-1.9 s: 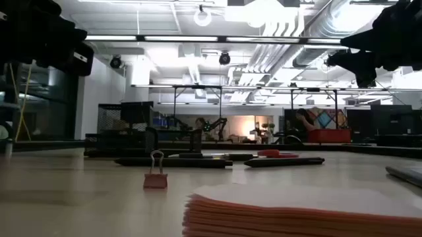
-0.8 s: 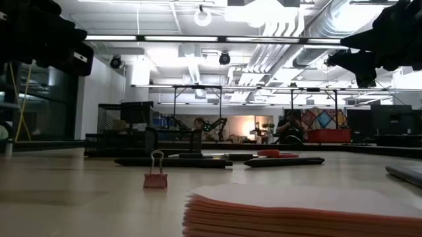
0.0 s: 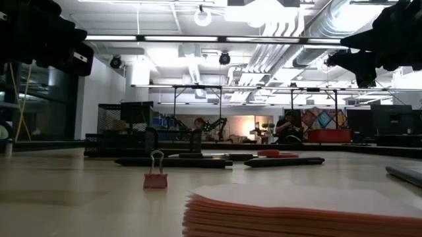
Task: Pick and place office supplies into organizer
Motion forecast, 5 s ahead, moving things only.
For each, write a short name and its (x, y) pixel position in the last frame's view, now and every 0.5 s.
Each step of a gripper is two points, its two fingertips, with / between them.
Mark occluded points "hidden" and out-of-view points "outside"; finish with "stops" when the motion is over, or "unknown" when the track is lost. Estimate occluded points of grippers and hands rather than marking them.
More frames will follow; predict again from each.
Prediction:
robot's left gripper: (84, 28)/(74, 21) (84, 28)/(74, 21) (86, 17)/(76, 11) (89, 15)/(80, 8) (96, 2)/outside (102, 12)/(96, 6) (107, 23)/(102, 18) (109, 29)/(105, 23) stops
robot's right gripper: (339, 44)/(329, 60) (339, 44)/(329, 60) (338, 44)/(328, 59) (331, 43)/(326, 59) (326, 57)/(327, 71) (325, 70)/(324, 85) (335, 99)/(325, 107) (300, 92)/(289, 93) (300, 141)/(288, 138) (300, 154)/(288, 150) (302, 160)/(291, 154)

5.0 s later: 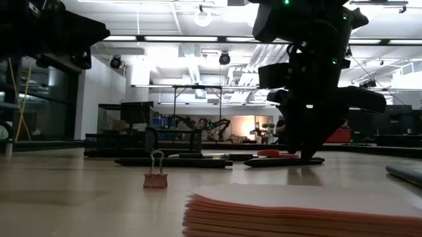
black pen: (284, 162) (280, 161) (283, 162) (284, 162) (284, 162) (276, 153) (259, 134) (240, 113) (232, 108) (234, 107) (222, 99)
robot's left gripper: (109, 28)/(105, 23) (109, 28)/(105, 23) (109, 28)/(105, 23) (109, 28)/(105, 22) (109, 28)/(105, 22) (108, 27)/(104, 22) (105, 33)/(99, 27) (122, 56)/(115, 49) (146, 51)/(142, 50) (179, 74)/(177, 79) (184, 72)/(181, 76)
robot's right gripper: (302, 160)/(291, 154) (300, 160)/(291, 156) (294, 159)/(284, 156) (300, 166)/(290, 163) (299, 170)/(298, 169) (292, 161)/(292, 161) (267, 134)/(266, 134) (241, 109)/(241, 109) (241, 113)/(241, 113) (244, 111)/(244, 111) (232, 105)/(231, 104)

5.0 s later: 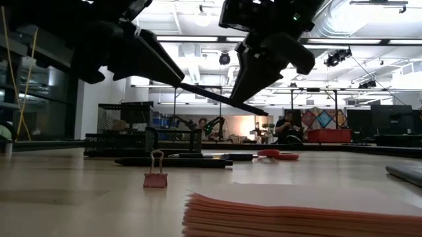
black pen: (222, 99) (216, 96) (216, 95) (216, 95) (216, 94) (208, 98) (203, 84) (209, 36) hidden hidden hidden
robot's left gripper: (184, 72)/(181, 76) (182, 74)/(180, 78) (183, 79)/(182, 81) (183, 78)/(183, 78) (184, 77)/(183, 77) (180, 83)/(180, 84) (180, 80)/(180, 81) (175, 15)/(174, 14) outside stops
robot's right gripper: (232, 105)/(231, 104) (227, 102)/(227, 102) (223, 99)/(222, 99) (223, 100)/(223, 100) (224, 101)/(224, 100) (246, 113)/(243, 110) (278, 81)/(276, 77) (304, 67)/(302, 67) outside outside outside

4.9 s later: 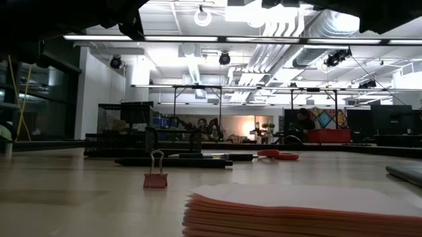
black pen: hidden hidden hidden hidden (189, 13) (184, 36) (171, 49) (160, 73) (150, 102) (139, 118) (133, 124)
robot's left gripper: outside outside outside outside outside (137, 18)/(134, 8) (118, 50)/(118, 44) (107, 69)/(107, 66) (105, 77)/(106, 74) (108, 82)/(109, 80) (112, 83)/(115, 82)
robot's right gripper: outside outside outside outside outside (209, 12)/(209, 13) (189, 26)/(189, 27) (157, 56)/(157, 56) (152, 78)/(152, 79) (153, 80)/(154, 83) (165, 80)/(163, 86)

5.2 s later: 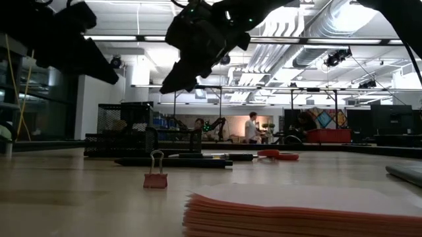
black pen: (173, 163) (173, 163) (173, 163) (173, 163) (173, 163) (173, 163) (173, 163) (174, 163) (179, 162) stops
robot's left gripper: (115, 76)/(117, 73) (113, 55)/(111, 49) (124, 61)/(118, 55) (142, 106)/(134, 106) (144, 132)/(138, 137) (148, 148)/(141, 157) (148, 159)/(144, 164) (146, 162)/(145, 163) (152, 156)/(152, 156) (157, 148)/(157, 148) (163, 140)/(161, 142)
robot's right gripper: (164, 86)/(162, 92) (189, 48)/(188, 54) (254, 28)/(249, 35) (270, 27)/(262, 32) (272, 27)/(266, 32) (272, 30)/(267, 35) (272, 30)/(267, 34) (273, 32)/(267, 37) (269, 51)/(267, 54) (269, 52)/(267, 55) (270, 55)/(268, 58)

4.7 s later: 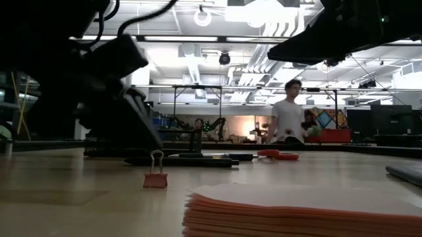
black pen: (181, 162) (182, 161) (183, 161) (185, 160) (189, 162) (190, 162) (190, 162) (190, 162) (190, 162) (189, 162) (184, 162)
robot's left gripper: (163, 141)/(163, 141) (158, 148)/(154, 152) (156, 160)/(154, 162) (159, 157)/(159, 157) (163, 144)/(163, 144) (165, 96)/(164, 95) (155, 44)/(154, 42) (155, 37)/(154, 35) stops
robot's right gripper: (269, 53)/(267, 56) (270, 55)/(268, 58) (270, 54)/(268, 58) (269, 53)/(268, 57) (269, 59)/(268, 62) (273, 84)/(270, 88) (257, 131)/(254, 132) (235, 119)/(233, 121) (232, 164)/(231, 163) (228, 183)/(227, 182) (223, 175)/(223, 175)

